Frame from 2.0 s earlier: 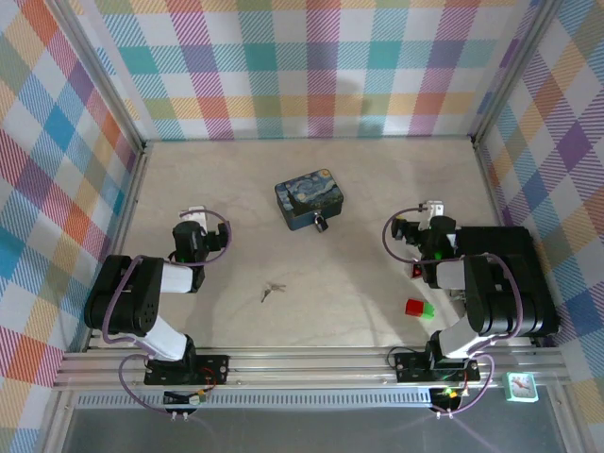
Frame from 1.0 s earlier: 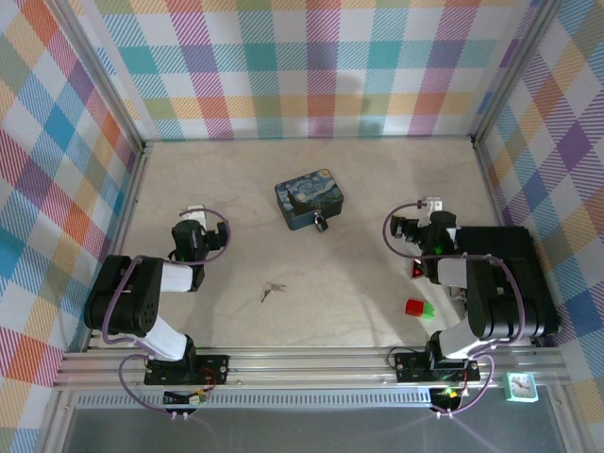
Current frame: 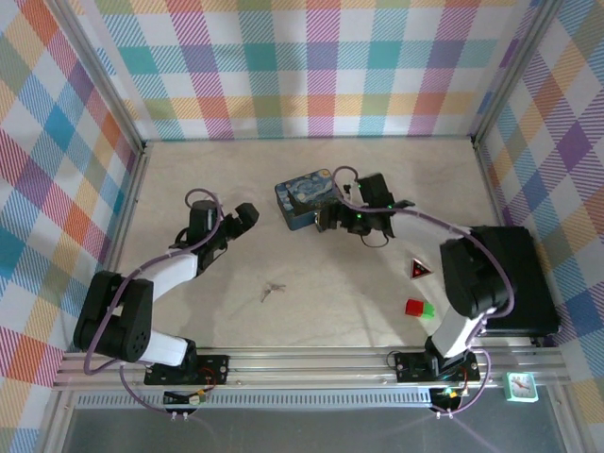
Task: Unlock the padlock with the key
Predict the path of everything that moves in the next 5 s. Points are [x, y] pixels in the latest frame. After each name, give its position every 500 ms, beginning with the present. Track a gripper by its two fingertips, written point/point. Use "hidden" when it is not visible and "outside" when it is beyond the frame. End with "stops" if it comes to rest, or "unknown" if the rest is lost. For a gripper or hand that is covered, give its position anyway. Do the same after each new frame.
blue painted tin box: [309, 199] [295, 193] [289, 193] stops
small black padlock: [320, 223] [315, 214] hidden [311, 211] stops
silver keys on ring: [272, 291] [272, 291] [272, 291] hidden hidden hidden hidden [286, 287] [289, 288] [293, 291] [309, 265]
robot's left gripper: [230, 227]/[252, 211] [218, 224]/[241, 208] [209, 231]/[233, 213] [199, 234]/[217, 211] [190, 235]/[209, 212] [191, 236]/[210, 213] [195, 237]/[214, 214] [194, 236]/[213, 213] [195, 236]/[214, 213] [215, 233]/[229, 210] [263, 244]/[275, 224]
robot's right gripper: [322, 221]/[343, 225] [300, 197]/[319, 202] [294, 231]/[316, 228] [268, 303]/[282, 288] [262, 294]/[273, 281] [273, 289]/[284, 277] [278, 291]/[292, 278] [276, 287]/[287, 275] [282, 283]/[288, 277] [291, 281]/[292, 281] [304, 262]/[305, 262]

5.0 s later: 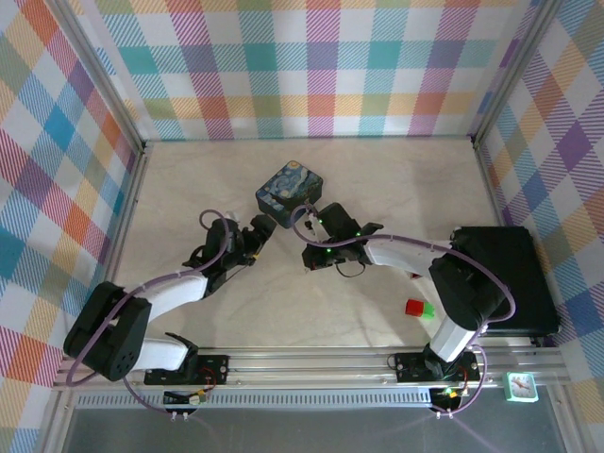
silver keys on ring: [309, 265] [314, 269] [318, 276] [324, 278] [329, 278] [330, 276] [331, 265] [331, 255] [332, 255] [332, 254] [340, 266]
robot's left gripper: [262, 244]/[274, 224] [276, 239]/[287, 219] [278, 234]/[290, 215] [269, 233]/[282, 214] [266, 230]/[281, 211] [283, 235]/[296, 217] [293, 233]/[301, 220] [316, 225]/[317, 219] [320, 228]/[322, 220] [308, 234]/[313, 225] [304, 236]/[311, 227]
robot's right gripper: [304, 262]/[305, 262] [315, 266]/[319, 266] [322, 276]/[337, 272] [322, 275]/[333, 274] [328, 273]/[329, 273] [325, 266]/[326, 266] [327, 257]/[327, 257] [326, 239]/[326, 239] [324, 231]/[325, 231] [329, 249]/[330, 249] [340, 262]/[356, 262]

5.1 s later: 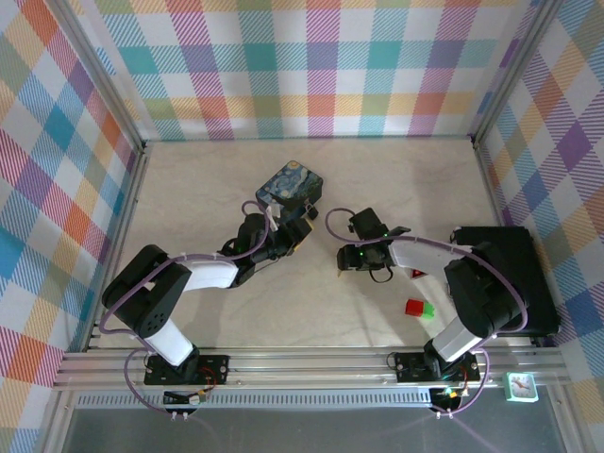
silver keys on ring: [342, 268] [337, 270] [336, 270] [342, 261] [338, 252] [323, 246] [319, 243] [319, 242] stops
robot's left gripper: [304, 235]/[311, 226] [295, 228]/[302, 219] [277, 221]/[286, 212] [279, 221]/[287, 212] [298, 235]/[306, 226] [308, 243]/[313, 226] [321, 239]/[324, 221] [323, 239]/[325, 222] [325, 232]/[326, 224] [326, 228]/[326, 227] [323, 212]/[323, 212]
robot's right gripper: [342, 264]/[360, 263] [334, 268]/[348, 266] [339, 268]/[341, 267] [345, 260]/[345, 260] [334, 253]/[334, 253] [321, 246]/[321, 246] [318, 244]/[319, 244] [318, 239]/[318, 239] [318, 241]/[319, 241] [323, 242]/[323, 242] [321, 235]/[330, 235]

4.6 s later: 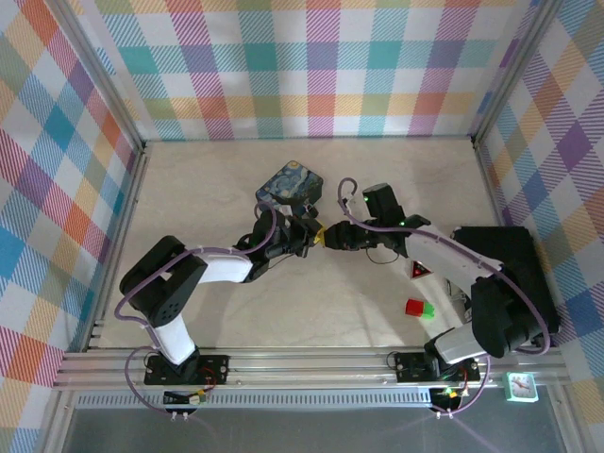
silver keys on ring: [321, 241] [323, 238] [323, 233] [322, 232] [322, 235] [323, 235] [325, 235] [328, 234] [331, 233] [330, 239] [332, 257]
robot's left gripper: [325, 228]/[325, 227] [323, 212]/[323, 212] [324, 214]/[325, 214] [323, 217]/[324, 217] [328, 212]/[328, 212] [328, 213]/[328, 213] [317, 212]/[330, 206] [316, 217]/[328, 211] [325, 222]/[333, 214] [325, 238]/[331, 222] [293, 237]/[307, 223]
robot's right gripper: [321, 242]/[326, 242] [322, 237]/[329, 237] [319, 228]/[325, 226] [318, 230]/[322, 229] [319, 234]/[326, 233] [320, 232]/[321, 232] [324, 234]/[325, 234] [331, 234]/[331, 233] [331, 231]/[331, 231] [330, 232]/[330, 231] [329, 262]/[329, 262]

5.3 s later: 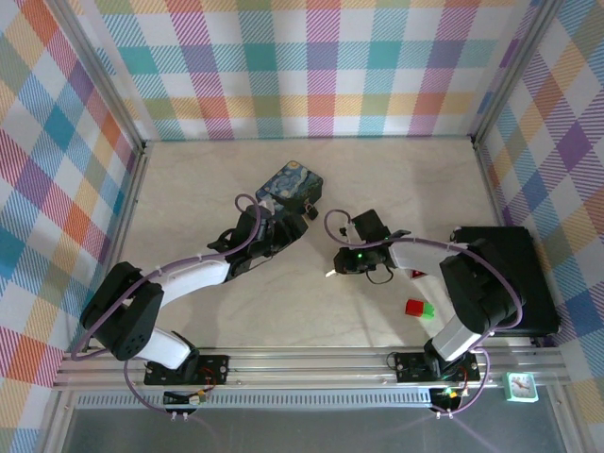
silver keys on ring: [334, 272] hidden [342, 265] [344, 255] [352, 241] [353, 234] [347, 227] [342, 224] [344, 218] [352, 200] [346, 225]
robot's left gripper: [289, 236]/[304, 224] [287, 234]/[304, 223] [284, 229]/[301, 218] [296, 226]/[308, 215] [323, 241]/[329, 233] [332, 236]/[335, 229] [338, 227]/[340, 221] [341, 223]/[341, 223] [338, 212]/[338, 211] [343, 198]/[343, 198] [334, 232]/[334, 232]
robot's right gripper: [336, 268]/[339, 268] [337, 266]/[354, 265] [344, 263]/[345, 263] [340, 250]/[340, 250] [349, 237]/[349, 237] [350, 227]/[351, 227] [347, 219]/[347, 220] [345, 217]/[346, 218] [352, 209]/[366, 222] [360, 212]/[373, 214] [358, 213]/[362, 213]

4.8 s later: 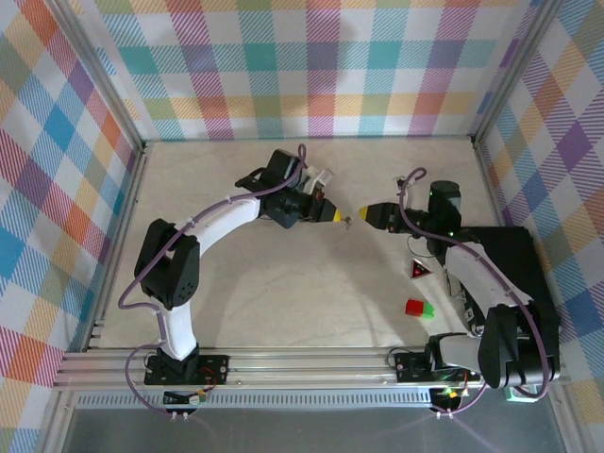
silver keys on ring: [346, 222] [344, 230] [343, 236] [343, 236] [343, 236] [342, 236] [344, 234] [351, 232] [358, 230] stops
robot's left gripper: [339, 218]/[339, 218] [334, 233]/[334, 233] [334, 231]/[334, 231] [334, 231]/[334, 231] [334, 231]/[334, 231] [316, 224]/[331, 224] [288, 214]/[311, 204] [307, 223]/[333, 211] [294, 214]/[316, 205] [298, 210]/[309, 205] [307, 205]/[309, 204]
robot's right gripper: [361, 212]/[368, 213] [347, 222]/[350, 222] [344, 228]/[346, 228] [339, 232]/[341, 232] [340, 236]/[341, 236] [341, 235]/[342, 235] [344, 232]/[345, 231] [362, 223]/[362, 223] stops

